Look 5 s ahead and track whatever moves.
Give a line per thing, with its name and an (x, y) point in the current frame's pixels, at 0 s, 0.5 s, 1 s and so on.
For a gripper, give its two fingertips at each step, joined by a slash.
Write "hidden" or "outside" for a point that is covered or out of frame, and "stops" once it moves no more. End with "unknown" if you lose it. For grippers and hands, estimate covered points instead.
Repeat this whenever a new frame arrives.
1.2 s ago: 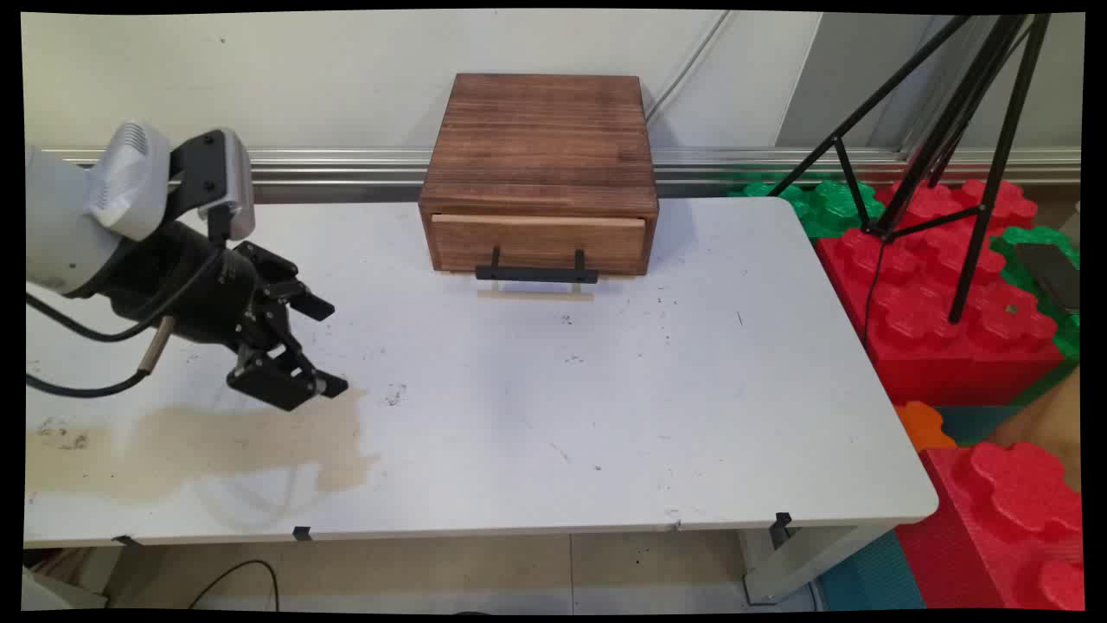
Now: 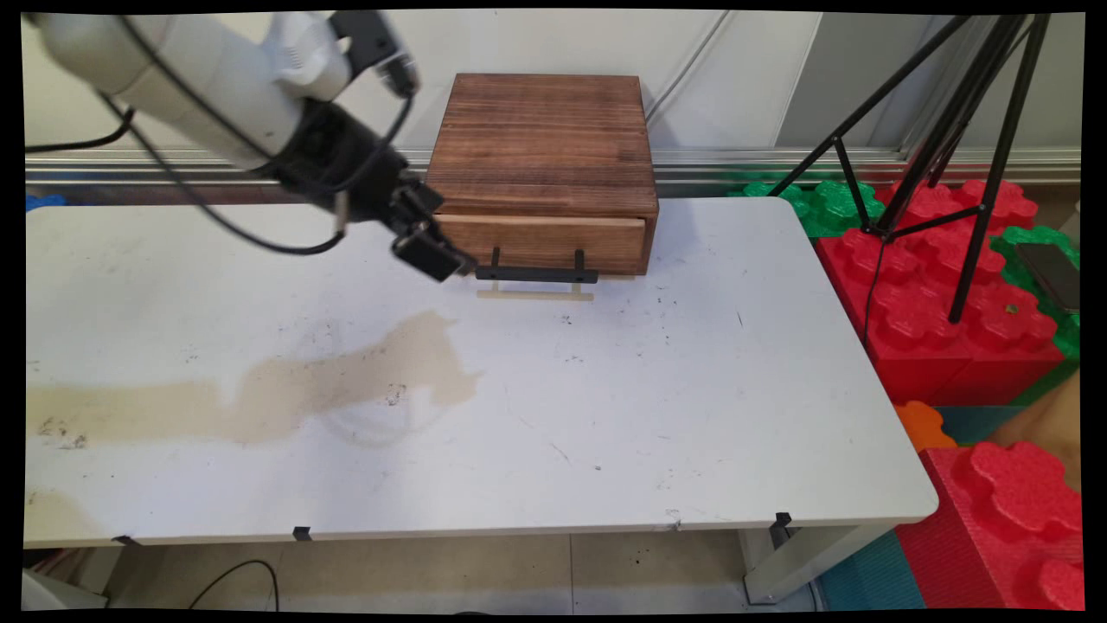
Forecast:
wooden drawer with black handle: (541, 187) (541, 187) (541, 187) (541, 187) (541, 187) (541, 187) (541, 188) (541, 194) (540, 207) (538, 221) (536, 238)
black two-finger gripper: (441, 202)/(472, 267) (479, 215)/(507, 269) (517, 227)/(541, 272) (530, 241)/(550, 282) (540, 253)/(559, 292) (545, 264)/(564, 306) (548, 273)/(569, 317) (551, 283)/(571, 329) (552, 301)/(573, 348) (550, 319)/(571, 369) (549, 344)/(569, 399)

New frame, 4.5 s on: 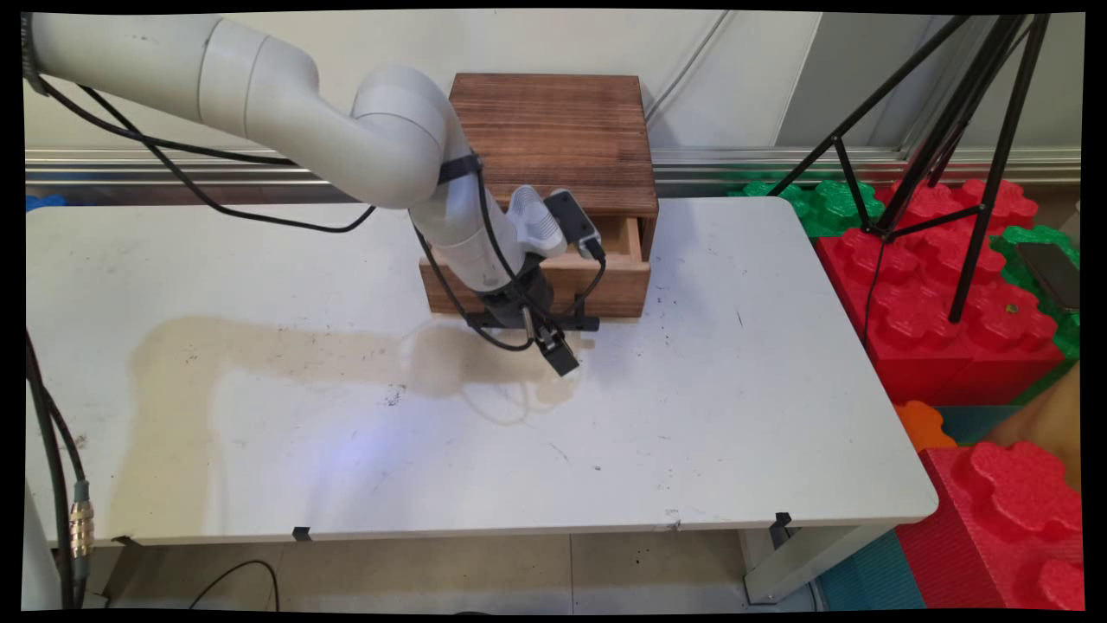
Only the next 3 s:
wooden drawer with black handle: (538, 222) (536, 239) (535, 256) (534, 273) (533, 287) (532, 299) (531, 306)
small blue box: hidden hidden hidden (533, 243) (532, 255) (531, 264) (531, 270)
black two-finger gripper: (550, 320)/(571, 370) (548, 346)/(569, 401) (547, 370)/(568, 428) (546, 394)/(567, 455) (543, 414)/(564, 480) (540, 431)/(561, 500) (538, 440)/(559, 510)

